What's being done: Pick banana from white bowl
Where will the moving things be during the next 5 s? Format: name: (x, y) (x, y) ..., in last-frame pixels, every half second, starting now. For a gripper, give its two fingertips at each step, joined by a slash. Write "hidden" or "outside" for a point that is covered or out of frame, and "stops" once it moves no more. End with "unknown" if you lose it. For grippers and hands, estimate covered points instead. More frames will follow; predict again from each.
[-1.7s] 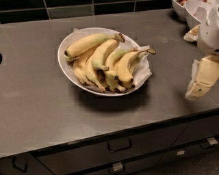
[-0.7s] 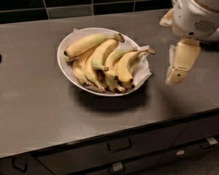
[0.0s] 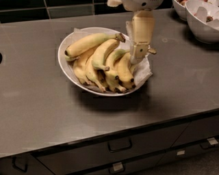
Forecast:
robot gripper: (134, 63)/(109, 4) (130, 57)/(107, 1) (119, 52)/(96, 0) (108, 47)/(83, 2) (98, 44)/(77, 6) (102, 42)/(83, 4) (102, 39)/(85, 2) (98, 35)/(84, 1) (94, 35)/(82, 3) (94, 36)/(84, 7) (96, 39)/(87, 13)

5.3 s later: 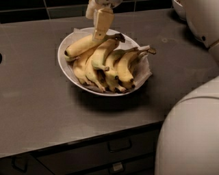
yellow banana with dark stem: (92, 43) (92, 43) (92, 43) (92, 43) (92, 43) (93, 43) (93, 43) (92, 43) (92, 43) (90, 43) (87, 41)
robot gripper: (97, 41)/(89, 17) (97, 42)/(88, 20) (96, 42)/(88, 22) (93, 43)/(86, 23) (90, 44)/(83, 24) (91, 47)/(86, 28) (92, 49)/(88, 32) (92, 50)/(87, 33) (92, 51)/(86, 35) (89, 52)/(83, 36) (88, 48)/(84, 36)

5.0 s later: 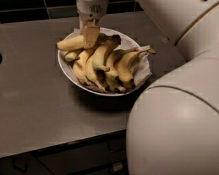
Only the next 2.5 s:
yellow banana with dark stem: (87, 41) (91, 40) (96, 39) (100, 38) (105, 36) (110, 33)
robot gripper: (88, 48)/(84, 36) (92, 47)/(88, 33) (95, 46)/(92, 30) (99, 45)/(96, 27) (104, 43)/(100, 23) (109, 41)/(105, 20)

